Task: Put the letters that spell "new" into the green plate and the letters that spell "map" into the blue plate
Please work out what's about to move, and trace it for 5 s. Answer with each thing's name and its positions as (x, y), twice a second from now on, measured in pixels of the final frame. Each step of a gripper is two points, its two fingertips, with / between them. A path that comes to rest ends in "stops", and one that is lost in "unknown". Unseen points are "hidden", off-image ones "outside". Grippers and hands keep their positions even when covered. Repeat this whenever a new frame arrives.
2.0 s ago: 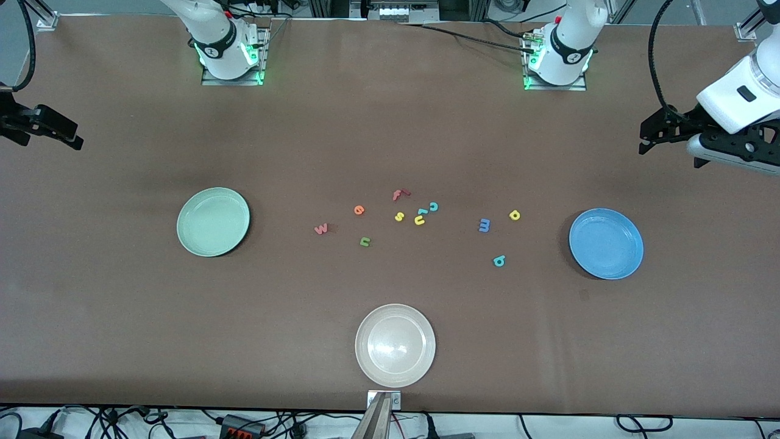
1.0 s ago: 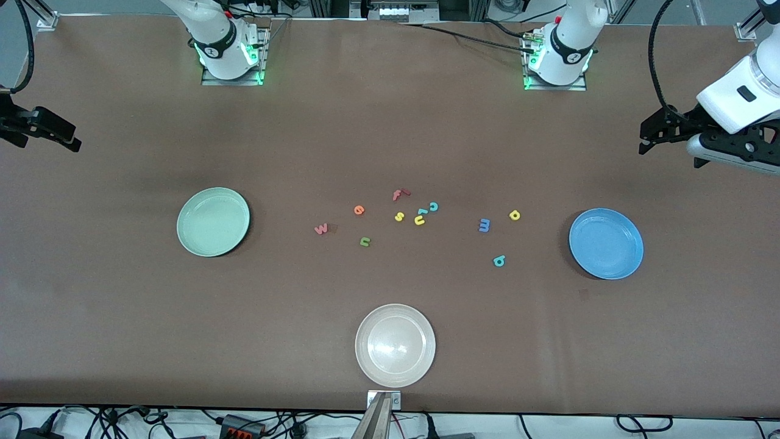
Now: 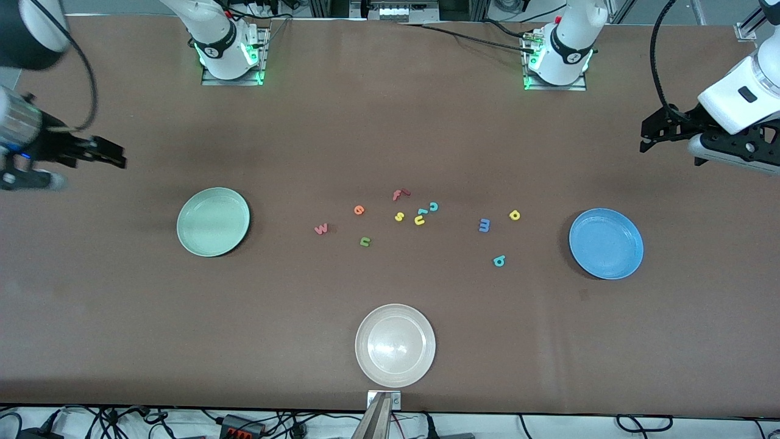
robot's left gripper: (643, 149)/(693, 161) (609, 152)/(654, 167) (534, 182)/(571, 200) (494, 218)/(529, 225) (470, 223)/(500, 229) (473, 219)/(492, 224) (481, 224)/(491, 227) (505, 230)/(514, 232) (584, 230)/(594, 232) (580, 230)/(597, 234) (541, 226)/(573, 241)
robot's right gripper: (78, 164)/(123, 164) (193, 204)/(232, 199) (262, 213)/(295, 218) (287, 217)/(310, 234) (309, 220)/(324, 237) (312, 224)/(325, 241) (319, 226)/(328, 239) (315, 232)/(321, 238) (253, 221)/(261, 226) (214, 209)/(223, 213) (210, 211)/(227, 217)

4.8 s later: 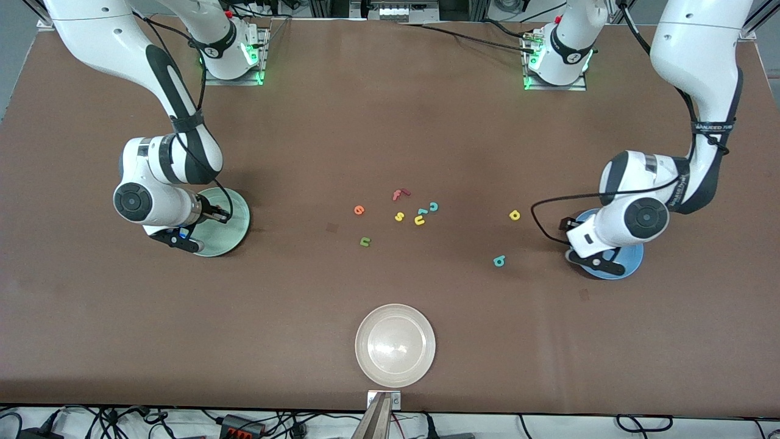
teal letter p: (498, 261) hidden hidden (498, 261) (498, 261) hidden hidden hidden hidden (597, 223) (597, 223)
robot's left gripper: (567, 230)/(596, 239) (518, 223)/(546, 243) (492, 235)/(510, 261) (494, 253)/(503, 273) (495, 258)/(499, 268) (516, 257)/(520, 266) (604, 243)/(612, 249) (592, 222)/(603, 226) (569, 213)/(600, 226) (509, 202)/(537, 219) (505, 207)/(527, 224)
robot's right gripper: (213, 210)/(222, 214) (220, 210)/(251, 217) (286, 197)/(319, 197) (333, 197)/(364, 192) (338, 205)/(362, 199) (348, 211)/(371, 203) (351, 212)/(367, 207) (351, 213)/(366, 208) (347, 221)/(356, 218) (276, 230)/(286, 229) (222, 208)/(232, 209)

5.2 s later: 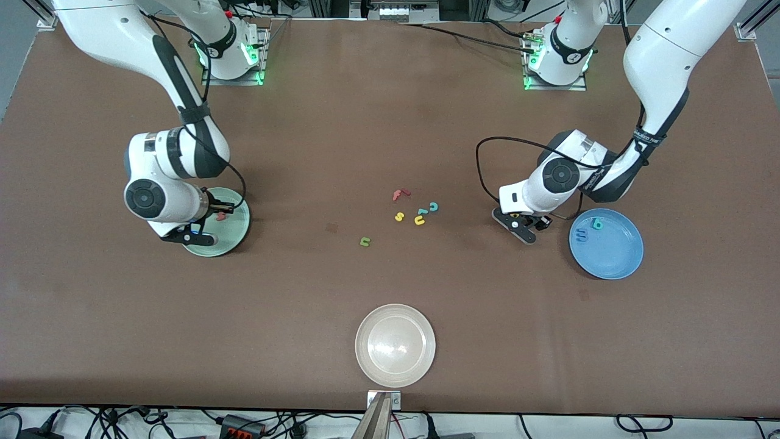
robot's left gripper: (508, 209)/(526, 223) (515, 215)/(522, 221) (569, 231)/(578, 237) (603, 240)/(612, 245) (602, 242)/(627, 255) (626, 229)/(667, 245) (661, 196)/(709, 212) (658, 182)/(706, 191) (644, 180)/(693, 182) stops
robot's right gripper: (214, 206)/(224, 208) (204, 209)/(213, 210) (201, 213)/(212, 214) (192, 226)/(223, 228) (258, 242)/(293, 234) (328, 244)/(357, 233) (351, 242)/(373, 221) (353, 254)/(371, 230) stops

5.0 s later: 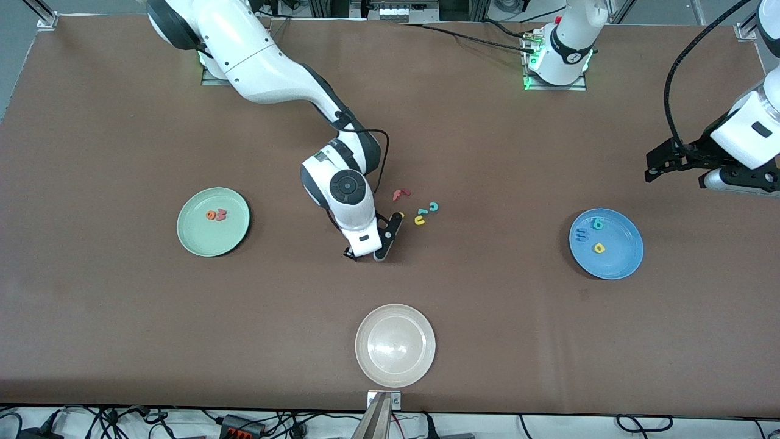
robot's left gripper: (648, 178)/(697, 184) (657, 174)/(707, 180) (651, 169)/(701, 176) (651, 167)/(700, 174) (650, 158)/(699, 165) stops
robot's right gripper: (358, 254)/(368, 235) (350, 252)/(354, 245) (276, 250)/(282, 243) (210, 227)/(218, 221) (217, 217)/(224, 212) (232, 221)/(239, 216) (223, 224)/(241, 211) (187, 223)/(221, 211) (130, 217)/(164, 217) (53, 203)/(98, 205) (14, 183)/(61, 186)

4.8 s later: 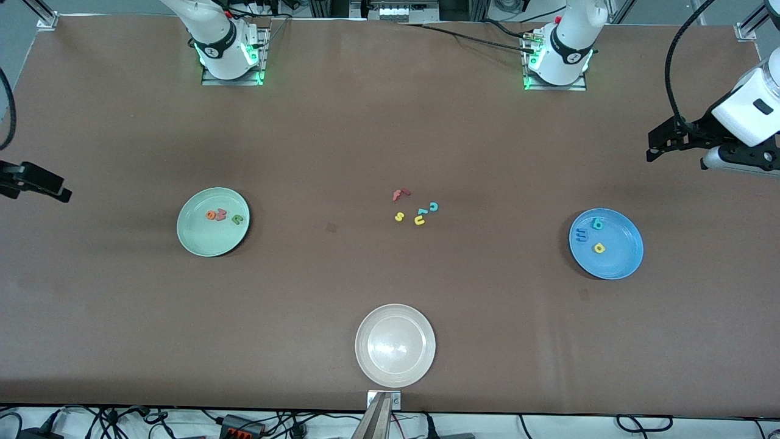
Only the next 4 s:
robot's right gripper: (22, 195)/(69, 198) (13, 169)/(62, 171) (35, 144)/(81, 146) (46, 132)/(92, 133) (44, 128)/(90, 129) (40, 127)/(87, 129) stops

